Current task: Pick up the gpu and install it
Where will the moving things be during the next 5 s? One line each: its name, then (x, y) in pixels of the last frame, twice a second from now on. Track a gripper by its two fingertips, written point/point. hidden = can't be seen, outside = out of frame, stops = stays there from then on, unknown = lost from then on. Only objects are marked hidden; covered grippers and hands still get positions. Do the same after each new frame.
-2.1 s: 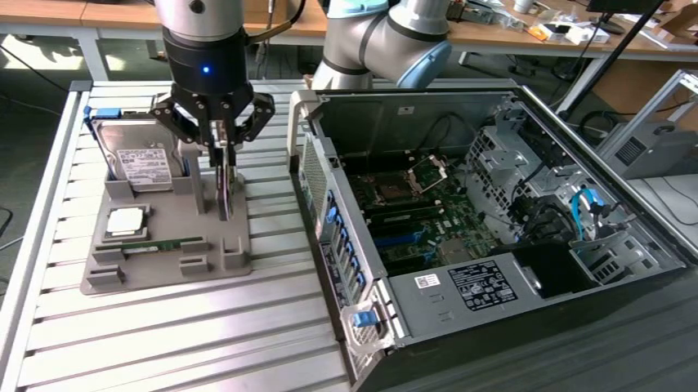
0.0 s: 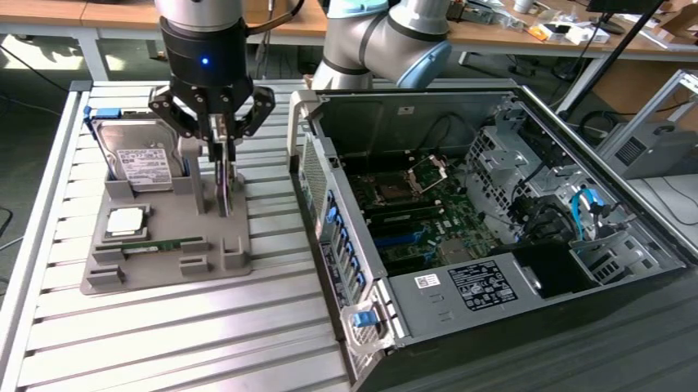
graphics card: (222, 169) (222, 168) (222, 166) (222, 164) (221, 162) (221, 160) (221, 158) (221, 157) stops
gripper: (229, 157)/(215, 157) (229, 155)/(215, 156) (229, 154)/(215, 155) (229, 153)/(215, 153) (229, 150)/(214, 151) (228, 148)/(214, 149) (228, 147)/(214, 147) (228, 145)/(214, 146) stops

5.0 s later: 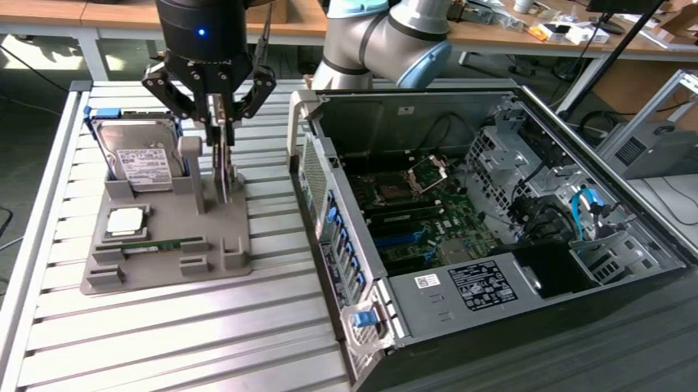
graphics card: (220, 152) (220, 151) (220, 149) (220, 148) (220, 147) (220, 145) (220, 144) (220, 142) stops
gripper: (228, 141)/(213, 141) (228, 140)/(213, 140) (228, 138)/(213, 138) (228, 137)/(213, 137) (227, 135)/(213, 136) (227, 134)/(213, 134) (227, 133)/(212, 133) (227, 131)/(212, 132) (227, 130)/(212, 130) stops

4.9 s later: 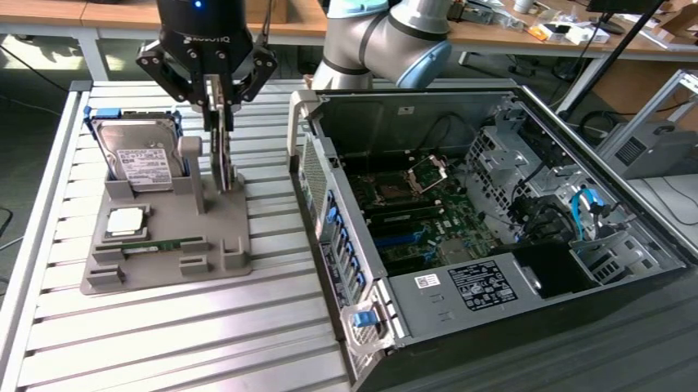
graphics card: (219, 137) (219, 135) (219, 133) (219, 132) (219, 130) (218, 128) (218, 126) (218, 125) stops
gripper: (227, 126)/(212, 127) (227, 124)/(211, 125) (226, 123)/(211, 123) (226, 121)/(211, 121) (226, 119)/(211, 119) (226, 117)/(210, 118) (226, 116)/(210, 116) (226, 114)/(210, 114) stops

